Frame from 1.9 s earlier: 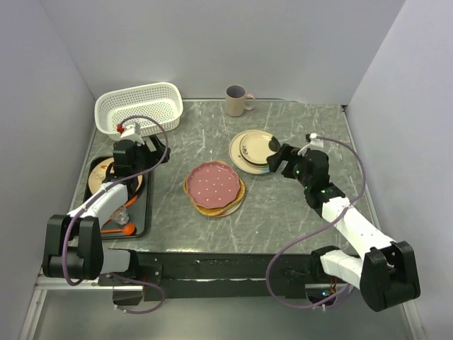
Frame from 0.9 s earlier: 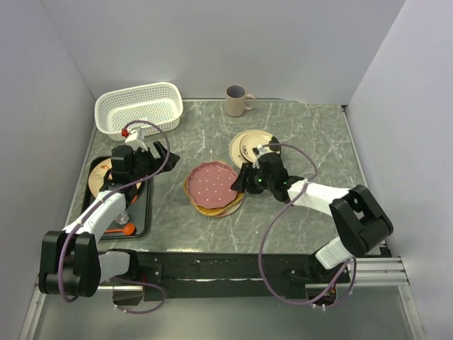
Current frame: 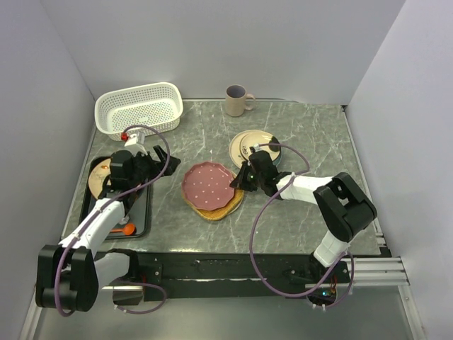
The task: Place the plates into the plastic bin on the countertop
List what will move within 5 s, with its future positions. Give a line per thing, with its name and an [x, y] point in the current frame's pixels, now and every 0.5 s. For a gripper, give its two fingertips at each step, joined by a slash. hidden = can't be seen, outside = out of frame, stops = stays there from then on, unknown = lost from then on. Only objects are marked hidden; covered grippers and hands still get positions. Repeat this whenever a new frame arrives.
pink dotted plate: [209, 186] [212, 187] [212, 185] [215, 177] [216, 175] [217, 175] [218, 176] [216, 180] [215, 181] [206, 165] [189, 141]
robot's left gripper: [161, 163]/[179, 160] [167, 166]/[183, 163] [170, 170]/[186, 169] [182, 172]/[194, 173] [187, 175]/[197, 176] [196, 174]/[198, 174] [199, 174]/[200, 174] [196, 177]/[198, 177] [195, 177]/[198, 177] [194, 162]/[196, 162] [168, 142]/[170, 141]
robot's right gripper: [232, 185]/[232, 185] [235, 185]/[235, 185] [237, 183]/[237, 183] [240, 174]/[240, 174] [241, 172]/[241, 172] [240, 172]/[240, 172] [242, 174]/[243, 174] [226, 164]/[243, 167] [232, 162]/[251, 164] [238, 167]/[257, 169] [233, 174]/[251, 174]

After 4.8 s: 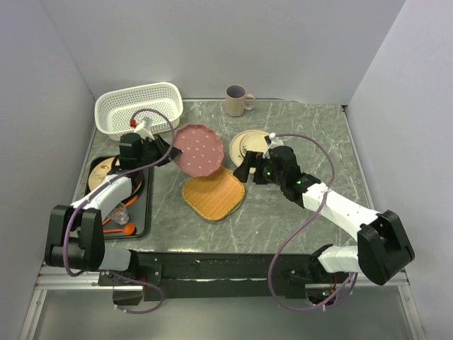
pink dotted plate: [197, 150] [179, 130] [165, 117] [157, 112] [153, 108] [148, 103] [143, 104] [142, 104] [142, 105] [143, 109] [145, 114]
robot's left gripper: [178, 152]/[181, 151] [161, 131]/[162, 129] [153, 128]/[154, 125] [141, 123]/[142, 120] [140, 119]/[141, 117] [133, 113]/[134, 110] [130, 116]/[131, 113] [128, 114]/[129, 111] [129, 115]/[130, 112] [129, 120]/[131, 117] [128, 121]/[133, 113]

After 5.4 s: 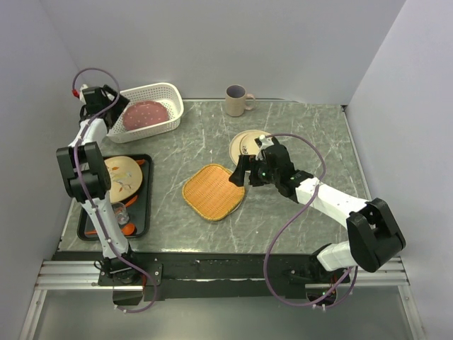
robot's left gripper: [118, 118]/[129, 101] [127, 100]/[142, 86] [144, 95]/[160, 84] [165, 130]/[182, 122] [169, 169]/[186, 161] [175, 170]/[192, 164] [174, 171]/[192, 165] [174, 171]/[192, 165] [173, 174]/[191, 168] [174, 186]/[190, 181] [181, 191]/[189, 188]
robot's right gripper: [230, 178]/[249, 177] [230, 179]/[248, 177] [231, 177]/[249, 175] [234, 184]/[253, 183] [232, 188]/[249, 189] [234, 192]/[247, 195] [234, 194]/[244, 196] [237, 190]/[238, 190] stops

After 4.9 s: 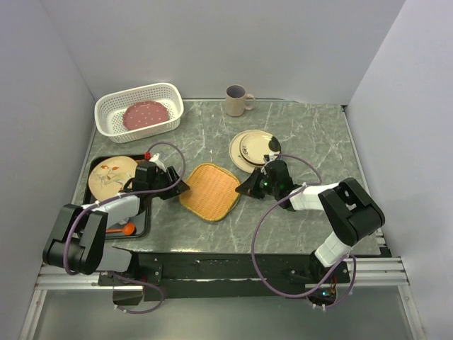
orange woven square plate: [210, 192] [211, 192] [211, 193] [214, 193] [216, 193] [218, 193] [221, 192] [221, 189] [225, 188] [221, 184] [214, 176]
robot's left gripper: [180, 191]/[189, 188] [183, 192]/[186, 191] [183, 190]/[188, 188] [187, 190]/[193, 188] [196, 192]/[197, 192] [198, 188]/[199, 188] [201, 186]/[202, 186] [201, 184]/[202, 184] [205, 182]/[206, 182] [201, 177]/[202, 177] [193, 172]/[194, 171]
robot's right gripper: [237, 190]/[238, 190] [237, 189]/[238, 190] [237, 190]/[238, 191] [239, 190]/[240, 191] [243, 191]/[244, 192] [244, 192]/[246, 192] [240, 193]/[248, 196] [234, 188]/[249, 192] [240, 187]/[255, 191] [236, 187]/[252, 190] [237, 185]/[252, 187]

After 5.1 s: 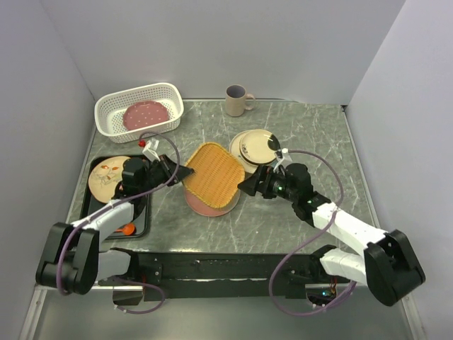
orange woven square plate: [213, 175] [202, 157] [178, 135] [162, 122] [149, 112] [142, 105] [138, 101] [137, 105] [137, 106] [138, 107] [142, 109]
robot's left gripper: [192, 170]/[193, 170] [182, 155]/[182, 154] [154, 141]/[155, 141] [142, 130]/[142, 129] [130, 119]/[130, 118] [122, 114]/[122, 113] [120, 110]/[120, 108] [120, 112]/[120, 111] [120, 113]/[120, 112] [121, 113]/[121, 112] [125, 115]/[125, 114]
robot's right gripper: [238, 185]/[253, 187] [243, 188]/[259, 190] [235, 188]/[251, 190] [231, 190]/[247, 192] [232, 193]/[249, 194] [230, 193]/[247, 194] [231, 194]/[248, 195] [228, 193]/[245, 194] stops

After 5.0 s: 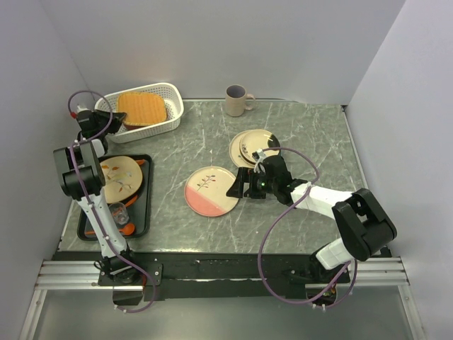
robot's left gripper: [125, 115]/[125, 114] [128, 116]/[128, 114] [128, 116]/[128, 115] [124, 123]/[127, 112] [115, 123]/[125, 107] [111, 113]/[125, 97] [123, 103]/[140, 89] [154, 122]/[173, 112] [168, 151]/[186, 142] [175, 168]/[192, 160] [180, 182]/[195, 175]

